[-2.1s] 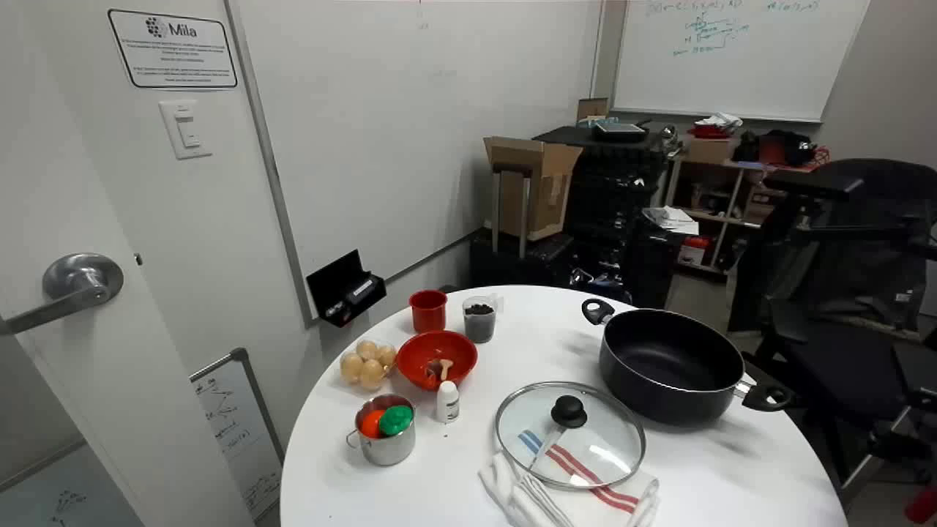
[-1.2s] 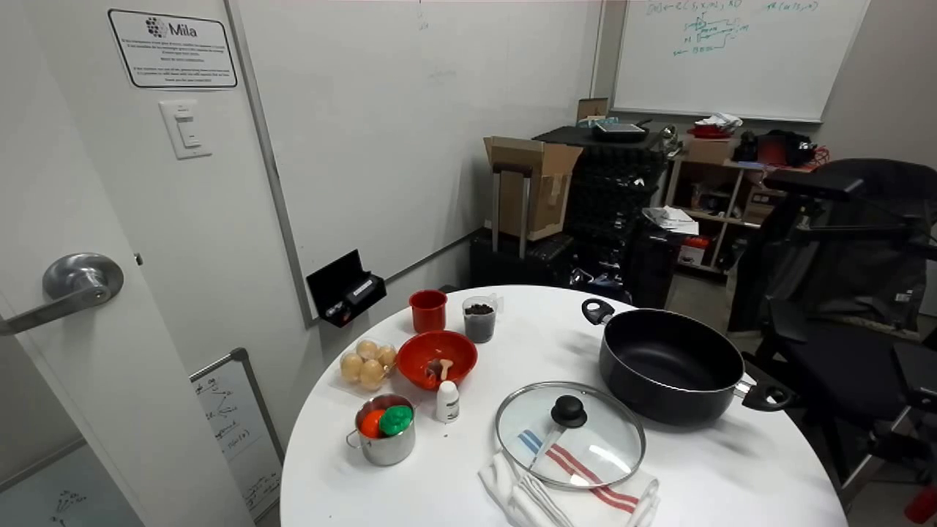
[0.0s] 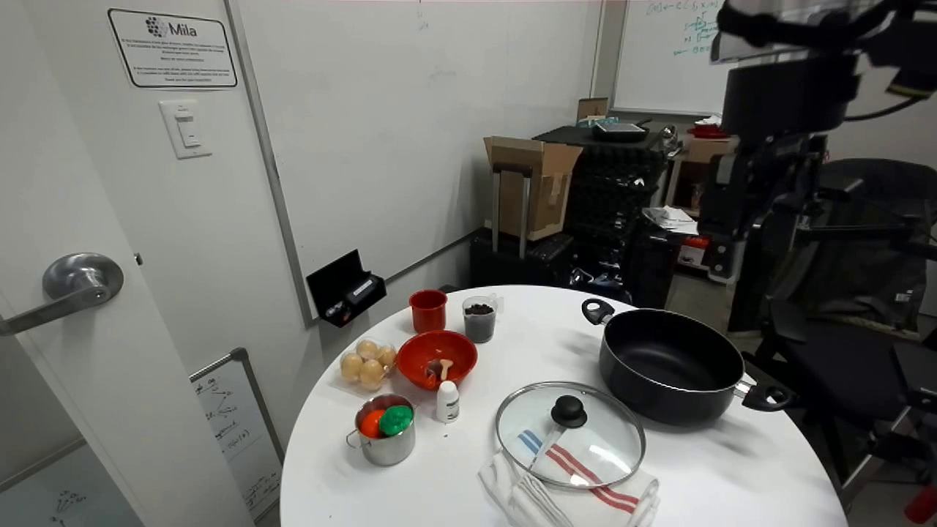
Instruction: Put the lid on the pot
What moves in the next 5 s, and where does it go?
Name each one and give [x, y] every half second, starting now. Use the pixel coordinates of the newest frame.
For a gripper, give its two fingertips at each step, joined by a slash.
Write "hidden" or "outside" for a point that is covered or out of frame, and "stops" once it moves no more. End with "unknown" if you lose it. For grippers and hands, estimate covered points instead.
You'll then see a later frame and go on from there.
glass lid with black knob: [570, 433] [570, 433] [570, 433] [570, 433] [570, 433] [570, 433] [570, 433] [568, 433] [561, 431] [555, 428] [540, 412]
gripper: [769, 251]/[719, 277] [700, 302]/[650, 328] [660, 331]/[618, 358] [629, 353]/[586, 376] [607, 373]/[562, 394] [599, 391]/[554, 411] [590, 403]/[544, 420] [584, 407]/[541, 421] [573, 403]/[548, 411] [567, 401]/[542, 408] [553, 385]/[527, 391]

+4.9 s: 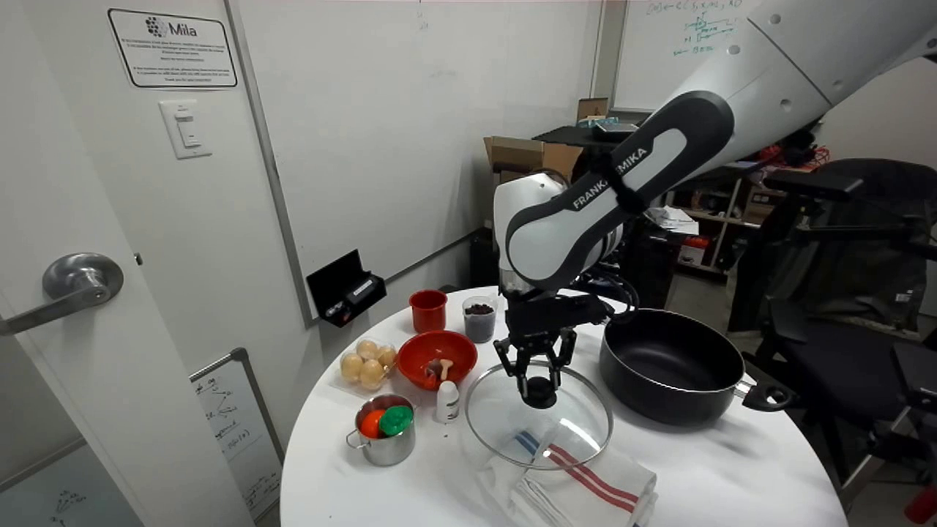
glass lid with black knob: [539, 414] [548, 395] [574, 361] [601, 336] [630, 331] [652, 330] [662, 336] [668, 339] [671, 342] stops
gripper: [553, 388]/[528, 393] [564, 370]/[537, 374] [588, 331]/[559, 334] [619, 312]/[590, 313] [650, 310]/[621, 309] [670, 309]/[641, 305] [677, 318]/[650, 313] [679, 322]/[653, 315] [687, 330]/[663, 322] stops

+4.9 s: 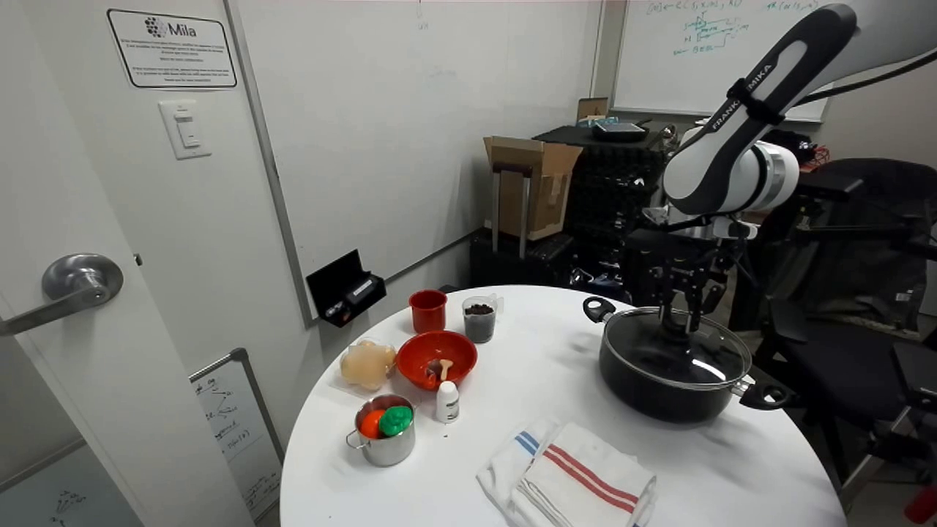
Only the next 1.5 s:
gripper: [690, 333]/[667, 324] [686, 332]/[664, 322] [682, 333]/[661, 322] [686, 329]/[647, 310]

